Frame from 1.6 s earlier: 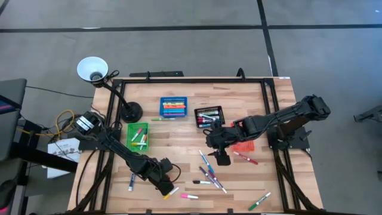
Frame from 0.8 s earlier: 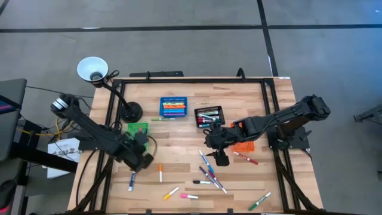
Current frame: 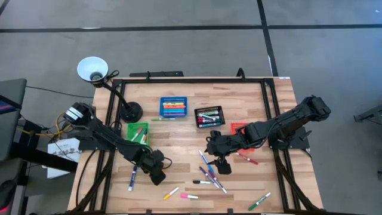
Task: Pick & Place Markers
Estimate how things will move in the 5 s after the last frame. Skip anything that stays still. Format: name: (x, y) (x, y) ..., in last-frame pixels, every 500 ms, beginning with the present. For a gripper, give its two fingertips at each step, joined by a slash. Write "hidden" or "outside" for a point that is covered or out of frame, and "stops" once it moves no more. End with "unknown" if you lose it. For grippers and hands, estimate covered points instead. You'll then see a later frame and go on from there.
orange-capped white marker: hidden hidden (160, 173) (156, 173) (150, 163) (143, 147) (137, 132) hidden (137, 134) stops
robot's left gripper: (156, 173)/(158, 175) (161, 167)/(164, 169) (159, 168)/(163, 170) (159, 166)/(161, 169) (161, 164)/(161, 165) (149, 138)/(149, 139) (137, 133)/(137, 133) (144, 135)/(146, 137) (170, 163)/(170, 166) (174, 181)/(174, 184) (171, 189)/(171, 193)

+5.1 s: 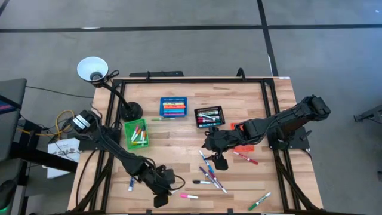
yellow-capped white marker: (171, 193) (171, 193) (171, 191) hidden hidden (137, 128) (137, 129) hidden hidden hidden hidden
robot's left gripper: (171, 190)/(171, 194) (170, 191)/(170, 196) (170, 189)/(170, 191) (162, 169)/(162, 171) (134, 134)/(136, 135) (134, 129)/(136, 130) (136, 130)/(139, 132) (143, 130)/(145, 133) (147, 129)/(149, 132) (149, 128)/(150, 131) (154, 124)/(155, 127)
robot's right gripper: (204, 160)/(202, 149) (200, 163)/(198, 151) (198, 158)/(196, 147) (199, 161)/(197, 149) (199, 161)/(197, 149) (197, 157)/(196, 146) (196, 154)/(195, 143) (183, 151)/(183, 141) (200, 143)/(202, 134) (211, 147)/(211, 137) (215, 143)/(215, 136)

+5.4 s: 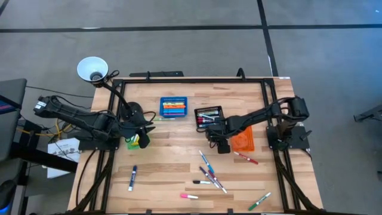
light-blue-capped white marker: (207, 130) (205, 126) (199, 130) (193, 132) (189, 132) hidden hidden hidden (183, 128) (186, 135) (184, 134)
robot's left gripper: (154, 123)/(155, 127) (155, 123)/(156, 127) (157, 124)/(158, 128) (169, 134)/(169, 138) (172, 134)/(172, 138) (173, 130)/(173, 135) (173, 130)/(173, 135) (173, 131)/(173, 135) (172, 131)/(172, 135) (172, 136)/(171, 140) (173, 133)/(173, 138)
robot's right gripper: (218, 141)/(217, 134) (214, 139)/(214, 138) (195, 135)/(195, 134) (194, 135)/(195, 133) (191, 134)/(191, 132) (189, 133)/(190, 127) (189, 131)/(189, 125) (189, 131)/(189, 131) (184, 130)/(184, 129) (182, 135)/(182, 134) (178, 137)/(179, 135)

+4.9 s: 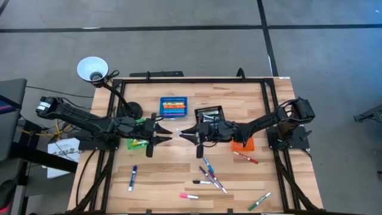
light-blue-capped white marker: (186, 133) (178, 139) (178, 139) (178, 138) (173, 137) (167, 134) (161, 129) (145, 128) (141, 134) (140, 133) hidden
robot's left gripper: (173, 133)/(172, 138) (174, 137)/(173, 141) (173, 136)/(173, 141) (173, 136)/(173, 141) (174, 135)/(173, 140) (174, 137)/(174, 138) (171, 132)/(171, 134) (148, 126)/(149, 127) (139, 134)/(140, 135) (140, 132)/(142, 135) (152, 131)/(153, 134)
robot's right gripper: (180, 136)/(180, 134) (173, 140)/(173, 137) (173, 140)/(173, 137) (173, 140)/(173, 138) (169, 138)/(169, 136) (168, 139)/(168, 136) (173, 140)/(174, 130) (174, 139)/(177, 129) (174, 139)/(177, 129) (174, 139)/(177, 129) (174, 147)/(175, 136)

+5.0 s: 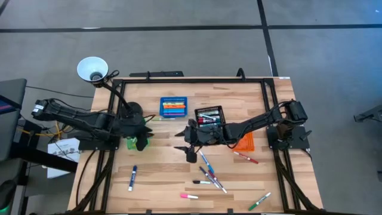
robot's left gripper: (152, 131)/(153, 134) (161, 130)/(161, 135) (163, 116)/(164, 121) (164, 115)/(165, 119) (165, 117)/(166, 121) stops
robot's right gripper: (174, 147)/(175, 136) (204, 156)/(207, 147) (237, 148)/(243, 140) (247, 143)/(251, 137) (250, 162)/(255, 156) (253, 164)/(257, 157) (250, 165)/(252, 160) (248, 165)/(249, 164) (238, 148)/(239, 147) (240, 140)/(241, 140) (240, 137)/(242, 137)

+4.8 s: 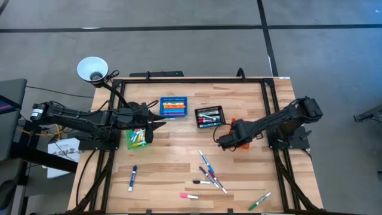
green marker: (260, 201) (260, 201) (260, 201) hidden hidden hidden hidden hidden (239, 134) stops
robot's right gripper: (241, 139)/(243, 139) (239, 138)/(243, 137) (237, 157)/(240, 153) (253, 192)/(254, 185) (257, 206)/(257, 198) (255, 200)/(255, 196) (241, 187)/(241, 185) (239, 140)/(241, 138) (236, 134)/(237, 133) (238, 134)/(240, 133) (223, 139)/(225, 138)

